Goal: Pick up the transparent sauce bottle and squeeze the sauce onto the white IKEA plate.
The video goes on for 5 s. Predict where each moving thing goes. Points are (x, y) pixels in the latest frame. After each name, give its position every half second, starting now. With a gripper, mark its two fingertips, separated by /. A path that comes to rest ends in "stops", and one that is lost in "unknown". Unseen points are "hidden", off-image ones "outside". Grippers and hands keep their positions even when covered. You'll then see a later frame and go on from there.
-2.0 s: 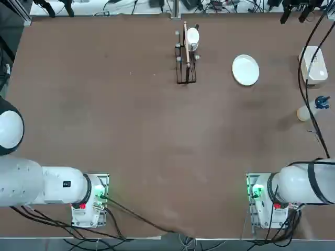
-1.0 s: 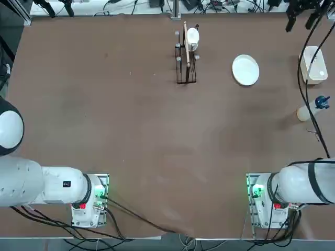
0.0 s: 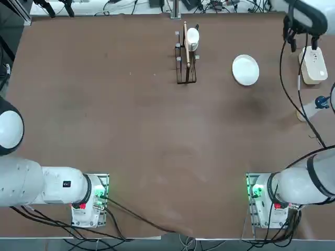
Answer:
transparent sauce bottle with blue cap: (312, 109) (312, 109) (312, 109) (312, 109) (312, 109) (312, 109) (312, 109) (311, 104) (308, 95) (306, 86) (287, 71)
right gripper: (294, 51)/(315, 49) (300, 68)/(315, 71) (301, 84)/(311, 92) (303, 93)/(311, 103) (304, 95)/(311, 104) (305, 97)/(311, 107) (306, 103)/(313, 113) (307, 102)/(313, 111) (305, 93)/(311, 102) (303, 84)/(309, 93) (284, 68)/(290, 77)

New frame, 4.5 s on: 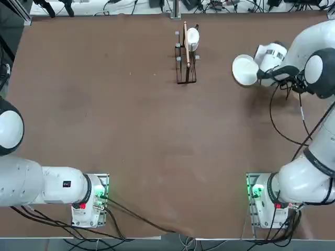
transparent sauce bottle with blue cap: (306, 86) (287, 71) (268, 56) (246, 56) (232, 63) (227, 70) (225, 71) (225, 68) (228, 66) (231, 64) (234, 62)
right gripper: (303, 84)/(309, 93) (284, 68)/(290, 77) (264, 52)/(270, 61) (243, 52)/(249, 61) (230, 58)/(236, 68) (225, 65)/(231, 76) (223, 66)/(228, 78) (223, 63)/(226, 76) (226, 60)/(229, 73) (229, 57)/(232, 71) (233, 54)/(236, 69)

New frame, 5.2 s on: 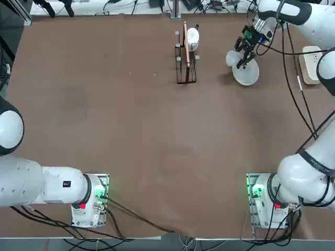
transparent sauce bottle with blue cap: (237, 61) (240, 63) (243, 65) (244, 67) (243, 69) (239, 71) (235, 71) (234, 67) (234, 64) (234, 63) (237, 58)
right gripper: (236, 53)/(238, 68) (240, 54)/(242, 69) (242, 56)/(244, 72) (243, 59)/(245, 75) (241, 61)/(244, 77) (236, 63)/(239, 80) (233, 63)/(234, 80) (232, 59)/(233, 75) (232, 57)/(234, 72) (232, 57)/(236, 71) (236, 52)/(241, 64)

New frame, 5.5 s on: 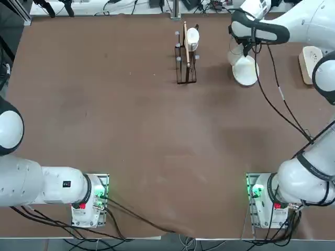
transparent sauce bottle with blue cap: (240, 52) (252, 52) (265, 52) (281, 61) (299, 81) (311, 97) (317, 103) (315, 104) (313, 105) (312, 105) (310, 104)
right gripper: (239, 47)/(245, 56) (251, 47)/(258, 56) (263, 48)/(270, 57) (278, 58)/(286, 67) (297, 79)/(304, 88) (310, 94)/(319, 104) (315, 100)/(326, 109) (314, 101)/(324, 110) (311, 102)/(320, 111) (309, 101)/(317, 111) (306, 99)/(313, 109)

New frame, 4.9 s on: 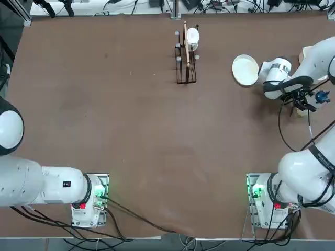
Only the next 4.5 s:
right gripper: (308, 100)/(315, 111) (300, 94)/(308, 104) (291, 87)/(300, 97) (282, 77)/(292, 86) (272, 64)/(282, 71) (262, 50)/(272, 57) (262, 42)/(276, 47) (270, 31)/(287, 35) (277, 18)/(295, 22) (275, 13)/(294, 14)

